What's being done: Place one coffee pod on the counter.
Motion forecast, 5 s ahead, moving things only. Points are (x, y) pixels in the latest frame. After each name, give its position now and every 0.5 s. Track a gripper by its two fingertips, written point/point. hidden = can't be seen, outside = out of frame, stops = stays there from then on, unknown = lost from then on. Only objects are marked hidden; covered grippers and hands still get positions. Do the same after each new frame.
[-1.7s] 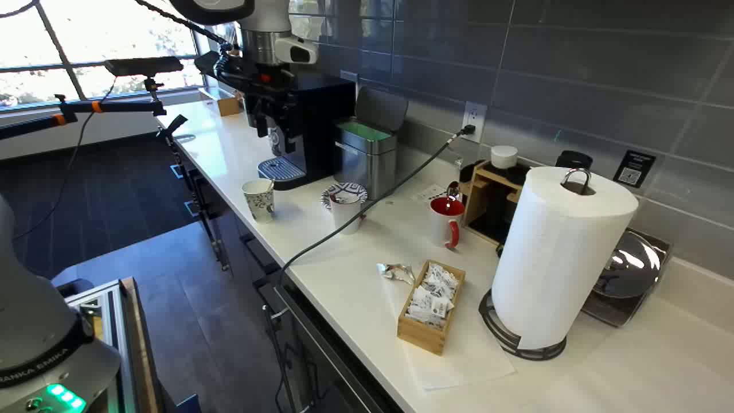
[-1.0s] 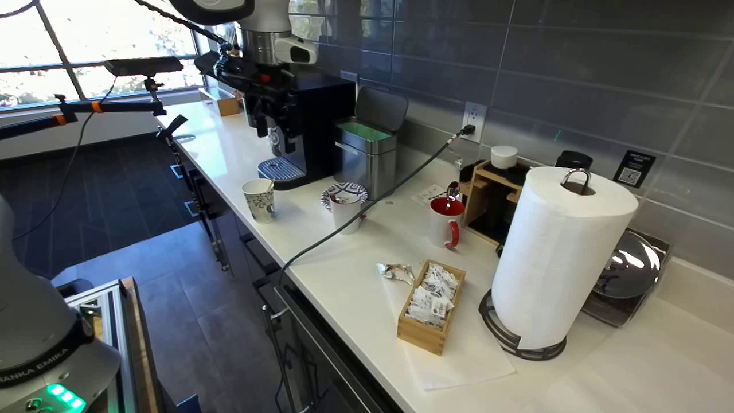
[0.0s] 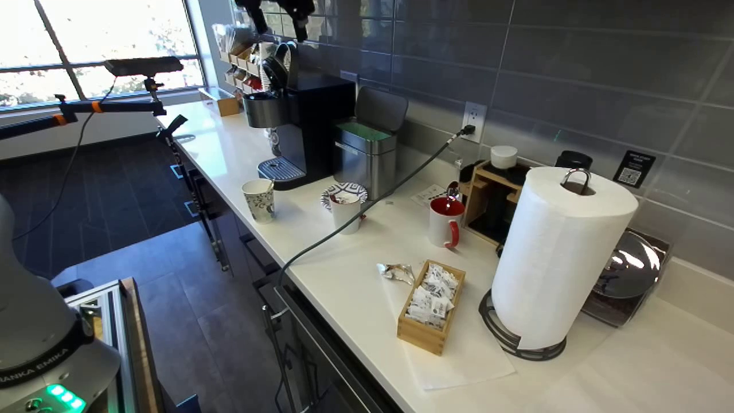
gripper: (303, 40)/(266, 33) outside outside outside outside outside outside outside outside outside outside

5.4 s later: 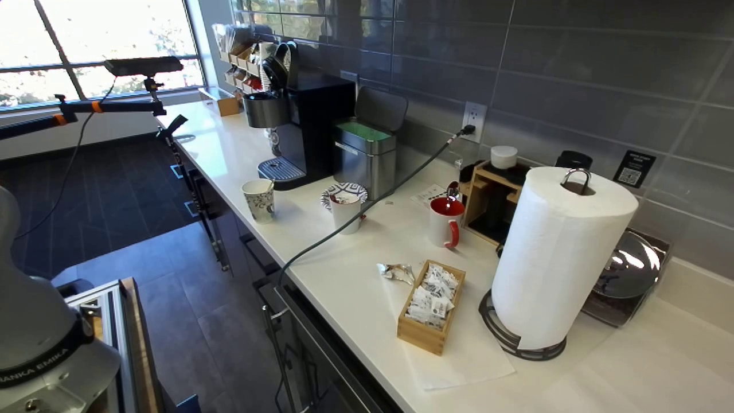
white coffee pod with dark red lid: hidden hidden (328, 14) (318, 19) (301, 78) (290, 131) (286, 158) (283, 178) (280, 202) (281, 227) (288, 232)
gripper: outside outside (347, 10)/(320, 16) (335, 13)/(309, 17) (318, 83)/(296, 83) (304, 141)/(285, 137) (292, 181)/(277, 175) (291, 182)/(277, 176) (288, 210)/(277, 204) (286, 234)/(277, 229) (294, 236)/(285, 232)

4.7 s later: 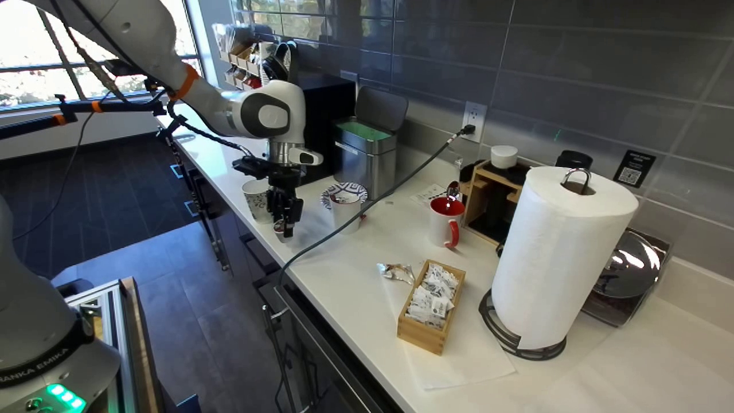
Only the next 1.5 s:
white coffee pod with dark red lid: (283, 232) (292, 233) (297, 237) (298, 237)
gripper: (289, 237)/(280, 232) (299, 236)/(289, 232) (304, 239)/(292, 234) (308, 231)/(290, 224)

